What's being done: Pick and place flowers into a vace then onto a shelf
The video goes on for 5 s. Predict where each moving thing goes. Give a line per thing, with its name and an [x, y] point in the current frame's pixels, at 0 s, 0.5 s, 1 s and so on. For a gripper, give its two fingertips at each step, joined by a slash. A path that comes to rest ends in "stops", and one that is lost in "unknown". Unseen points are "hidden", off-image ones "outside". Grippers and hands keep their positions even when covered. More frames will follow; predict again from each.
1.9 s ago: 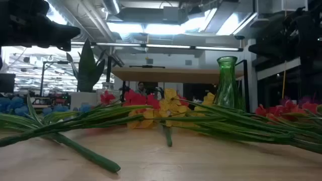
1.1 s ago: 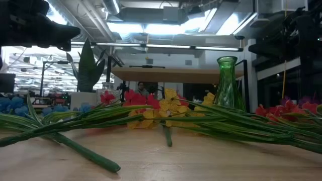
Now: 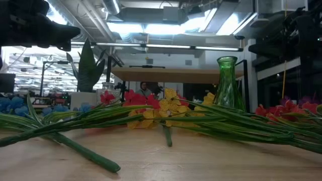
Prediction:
robot's left gripper: [79, 31]/[79, 31] [79, 31]/[79, 31] [79, 31]/[79, 31] [79, 31]/[79, 31] [79, 31]/[79, 31] [79, 31]/[79, 31] [79, 31]/[79, 31] [79, 31]/[79, 31] [79, 31]/[79, 30] [80, 29]/[80, 29] [85, 39]/[85, 39]
robot's right gripper: [249, 45]/[248, 45] [249, 45]/[248, 45] [249, 45]/[248, 45] [249, 45]/[248, 45] [249, 45]/[248, 45] [249, 45]/[248, 45] [249, 45]/[248, 45] [249, 45]/[248, 45] [249, 45]/[248, 45] [249, 44]/[249, 44] [252, 40]/[252, 40]

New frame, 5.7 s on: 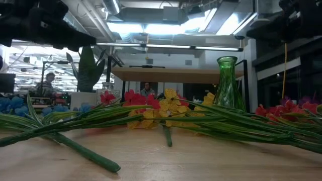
robot's left gripper: [96, 39]/[96, 39] [97, 39]/[97, 39] [92, 20]/[92, 20] outside outside outside stops
robot's right gripper: [245, 29]/[245, 29] outside outside outside outside outside outside outside outside outside outside

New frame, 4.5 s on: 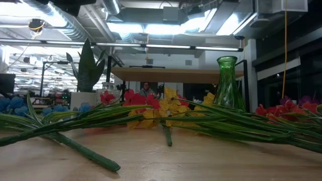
yellow flower bunch: [216, 120] [216, 120] [216, 120] [216, 120] [216, 121] [215, 121] [214, 121] [212, 119] [210, 118] [205, 104] [214, 73]
red flower bunch: [107, 116] [107, 116] [107, 116] [107, 116] [107, 116] [107, 116] [105, 116] [102, 116] [100, 116] [85, 115] [86, 111]
blue flower bunch: [38, 126] [38, 126] [38, 126] [38, 126] [38, 126] [38, 126] [37, 126] [36, 126] [34, 126] [16, 123] [15, 123]
robot's right gripper: outside outside outside outside/[275, 4] [259, 78]/[260, 82] [249, 119]/[254, 114] [232, 123]/[240, 119] [226, 143]/[235, 136] [234, 141]/[236, 139] [248, 125]/[248, 124] [281, 77]/[281, 78]

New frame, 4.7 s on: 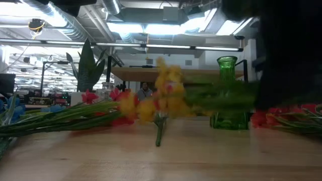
yellow flower bunch: [207, 96] [219, 58] [218, 36] [217, 14] [182, 1] hidden hidden [234, 4] [221, 3] [220, 2] [223, 2]
red flower bunch: [85, 114] [87, 110] [91, 113] [95, 116] [98, 118] stops
robot's right gripper: [259, 102]/[260, 102] [300, 59]/[299, 59] [284, 26]/[284, 27] [269, 12]/[269, 12] outside outside outside outside outside outside outside

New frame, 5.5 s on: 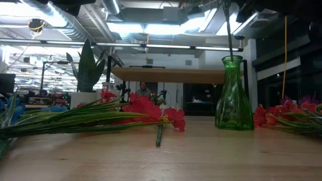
yellow flower bunch: [226, 2] [217, 2] [207, 2] [200, 6] [196, 10] [200, 10] [207, 12] [212, 14] [210, 16] stops
green glass vase: [234, 97] [231, 97] [228, 97] [219, 97] [211, 97] stops
robot's right gripper: outside outside [204, 7]/[204, 7] [188, 22]/[188, 22] [188, 23]/[188, 23] [191, 21]/[192, 23] [199, 24]/[200, 26] [202, 30]/[204, 32] [205, 30]/[210, 35] [222, 18]/[223, 26] outside/[255, 11]

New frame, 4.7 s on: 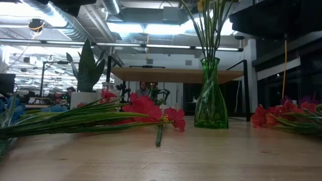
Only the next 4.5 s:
robot's right gripper: [230, 15]/[233, 23] outside/[257, 10] outside outside outside [267, 15]/[267, 15] [316, 29]/[316, 29] outside outside outside

